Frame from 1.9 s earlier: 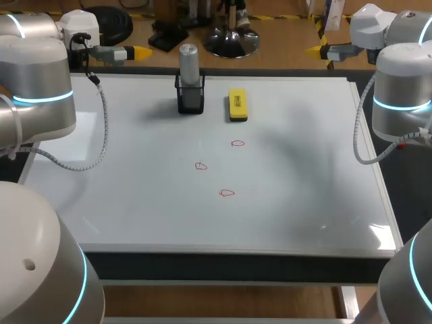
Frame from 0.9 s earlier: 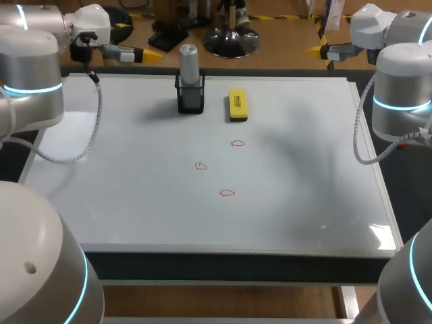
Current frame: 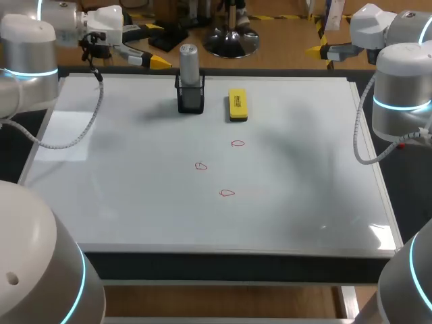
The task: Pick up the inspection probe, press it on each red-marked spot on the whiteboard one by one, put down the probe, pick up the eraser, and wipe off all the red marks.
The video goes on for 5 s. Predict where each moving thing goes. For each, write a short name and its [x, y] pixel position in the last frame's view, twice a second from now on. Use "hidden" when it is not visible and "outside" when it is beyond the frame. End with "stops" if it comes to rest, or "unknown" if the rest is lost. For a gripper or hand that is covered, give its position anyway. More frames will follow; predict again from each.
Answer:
silver cylindrical inspection probe: [190, 76] [190, 76] [190, 76] [190, 76] [190, 76] [190, 76] [190, 76] [189, 72] [189, 61] [188, 47] [169, 42]
robot's left gripper: [167, 45] [180, 52] [193, 60] [201, 63] [203, 59] [203, 59] [202, 62] [200, 57] [199, 46] [198, 30] [183, 22]

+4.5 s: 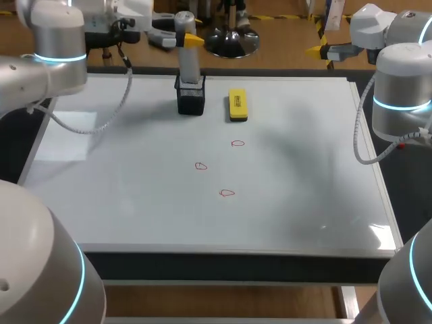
silver cylindrical inspection probe: [188, 47] [169, 42] [147, 50] [123, 64] [107, 74] [104, 76] stops
robot's left gripper: [198, 30] [183, 22] [157, 30] [130, 46] [114, 57] stops
robot's right gripper: [326, 36] [326, 36] [326, 36] [326, 36] [326, 36] [326, 36] [326, 36] [319, 39] [305, 36] [289, 39] [282, 47]

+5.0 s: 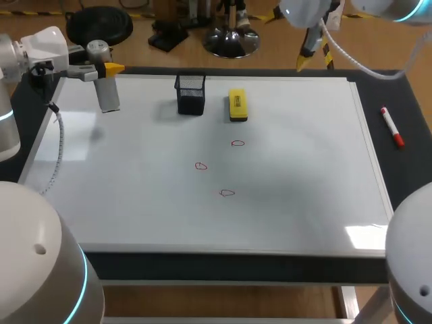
yellow whiteboard eraser: [238, 105] [238, 105] [238, 105] [238, 105] [238, 105] [238, 105] [238, 105] [238, 105] [238, 105] [238, 105] [252, 104]
robot's right gripper: [282, 47] [275, 54] [274, 54] [269, 64] [254, 76] [243, 89] [241, 99] [239, 105] [241, 107] [239, 104] [241, 102]

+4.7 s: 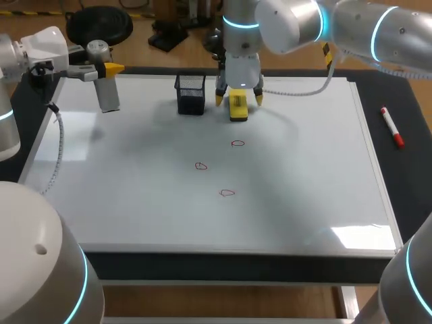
silver cylindrical inspection probe: [104, 76] [104, 76] [104, 76] [104, 76] [104, 76] [104, 76] [104, 76] [117, 87] [137, 101] [163, 117] [181, 129]
yellow whiteboard eraser: [238, 105] [261, 104] [285, 103] [309, 103] [324, 109] stops
robot's left gripper: [112, 57] [112, 57] [112, 57] [112, 57] [112, 57] [112, 57] [112, 57] [121, 64] [147, 83] [174, 100] [196, 114]
robot's right gripper: [239, 104] [249, 94] [280, 91] [310, 100] [324, 107] stops

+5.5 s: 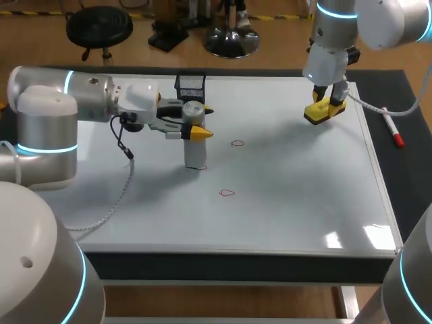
silver cylindrical inspection probe: [194, 135] [197, 137] [198, 138] [198, 138] [198, 138] [194, 135] [175, 131] [151, 135] [129, 142] [110, 149] [104, 153]
robot's left gripper: [207, 120] [210, 121] [211, 122] [211, 123] [211, 123] [209, 121] [188, 112] [163, 114] [134, 118] [114, 128] [108, 130]

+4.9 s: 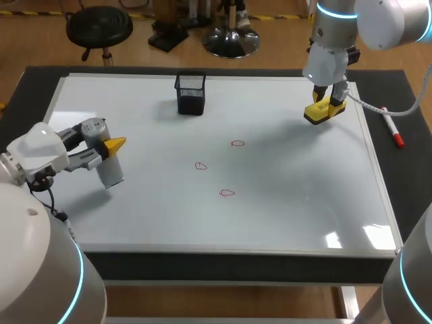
yellow whiteboard eraser: [325, 110] [325, 110] [298, 116] [260, 127] [227, 140] [219, 147] [214, 150] [203, 156] [193, 159] [190, 161] [192, 163]
robot's right gripper: [325, 108] [325, 108] [302, 114] [258, 125] [228, 138] [220, 145] [219, 145] [205, 155] [192, 158] [190, 160] [197, 162]

